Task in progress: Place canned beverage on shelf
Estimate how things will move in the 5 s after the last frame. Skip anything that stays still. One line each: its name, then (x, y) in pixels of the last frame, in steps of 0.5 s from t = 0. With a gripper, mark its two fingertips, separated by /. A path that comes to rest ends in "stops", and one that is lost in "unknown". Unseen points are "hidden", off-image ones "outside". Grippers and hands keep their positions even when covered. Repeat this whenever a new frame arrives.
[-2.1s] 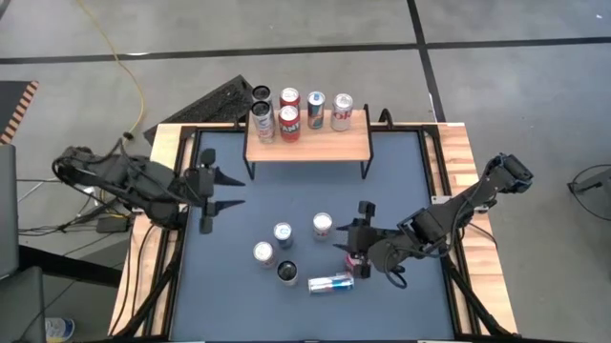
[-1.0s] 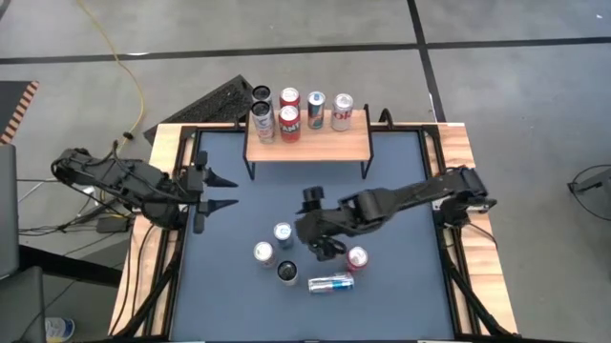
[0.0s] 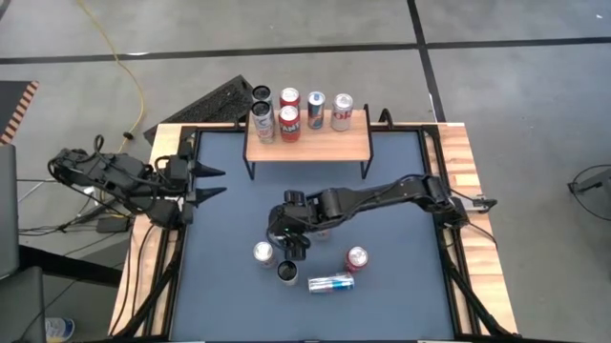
robot's right gripper: (280, 240)/(280, 220) (280, 242)/(280, 222) (280, 240)/(281, 220) (280, 240)/(282, 219) (281, 233)/(283, 218) (286, 231)/(287, 220) (295, 221)/(295, 209) (306, 173)/(306, 160) (319, 131)/(321, 119) stops

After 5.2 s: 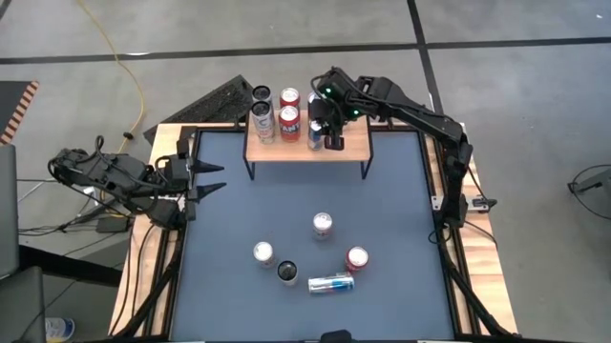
robot's right gripper: (317, 130)/(318, 119) (317, 129)/(318, 113) (315, 125)/(316, 108) (333, 125)/(335, 110) (341, 142)/(341, 142) (327, 147)/(327, 147) (321, 143)/(321, 143) (321, 140)/(321, 140) (325, 137)/(325, 137) stops

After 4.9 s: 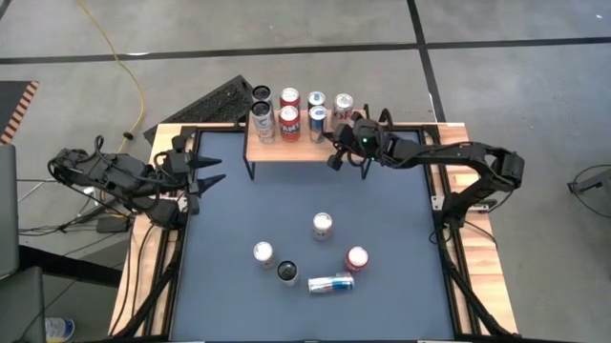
robot's left gripper: (223, 161)/(227, 174) (223, 161)/(227, 174) (223, 161)/(227, 174) (223, 161)/(227, 174) (223, 161)/(227, 174) (223, 161)/(227, 174) (242, 158)/(247, 170) (284, 146)/(284, 146) (306, 126)/(306, 126) (304, 119)/(304, 119) (302, 114)/(302, 114)
robot's right gripper: (324, 135)/(324, 135) (322, 135)/(322, 135) (325, 130)/(325, 130) (321, 135)/(321, 135) (325, 133)/(325, 133) (325, 133)/(325, 133) (323, 139)/(323, 139) (354, 140)/(354, 140) (361, 148)/(361, 148) (359, 155)/(359, 155) (359, 155)/(359, 155)

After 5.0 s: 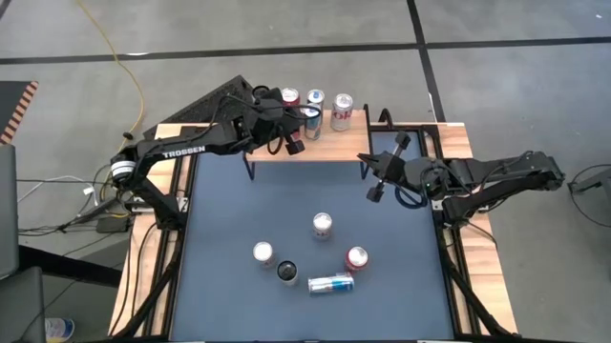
robot's left gripper: (302, 114)/(302, 114) (304, 115)/(304, 115) (304, 117)/(304, 117) (303, 115)/(303, 115) (307, 118)/(307, 118) (306, 121)/(306, 121) (289, 155)/(289, 155) (238, 177)/(238, 178) (243, 188)/(242, 201) (243, 195)/(241, 209) (242, 197)/(240, 210)
robot's right gripper: (359, 155)/(359, 155) (359, 156)/(359, 156) (360, 157)/(360, 157) (360, 158)/(360, 158) (360, 158)/(360, 158) (359, 161)/(359, 161) (336, 152)/(336, 152) (355, 195)/(355, 189) (327, 221)/(327, 197) (321, 227)/(320, 204) (322, 231)/(324, 210)

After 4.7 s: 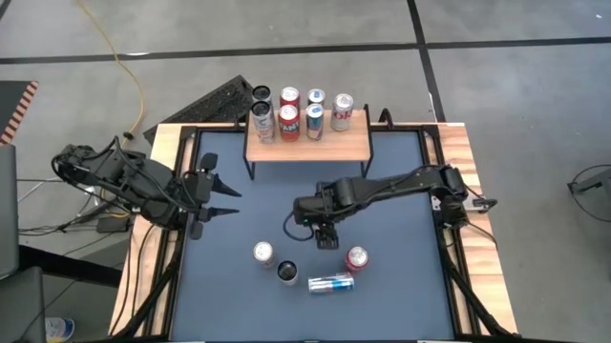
silver Diet Coke can: hidden hidden hidden hidden (333, 186) (340, 150) (341, 136) stops
robot's right gripper: (320, 232)/(320, 210) (322, 229)/(323, 208) (321, 229)/(322, 211) (324, 224)/(324, 209) (337, 187)/(340, 171) (344, 146)/(348, 131) (346, 138)/(350, 124) (347, 134)/(350, 120) stops

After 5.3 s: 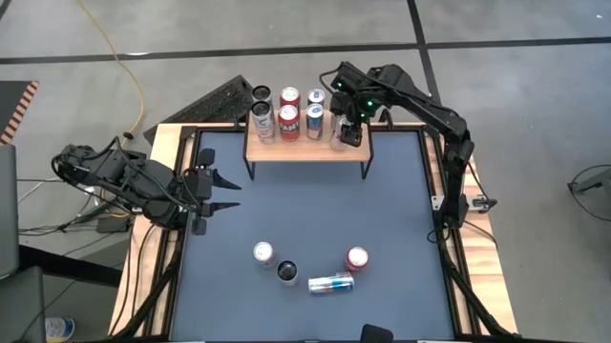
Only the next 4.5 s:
robot's right gripper: (343, 135)/(348, 120) (342, 136)/(348, 118) (349, 131)/(355, 113) (355, 120)/(363, 100) (375, 121)/(376, 121) (359, 133)/(359, 133) (354, 135)/(354, 135) (351, 132)/(351, 132) (364, 149)/(364, 149) (362, 205)/(362, 197)

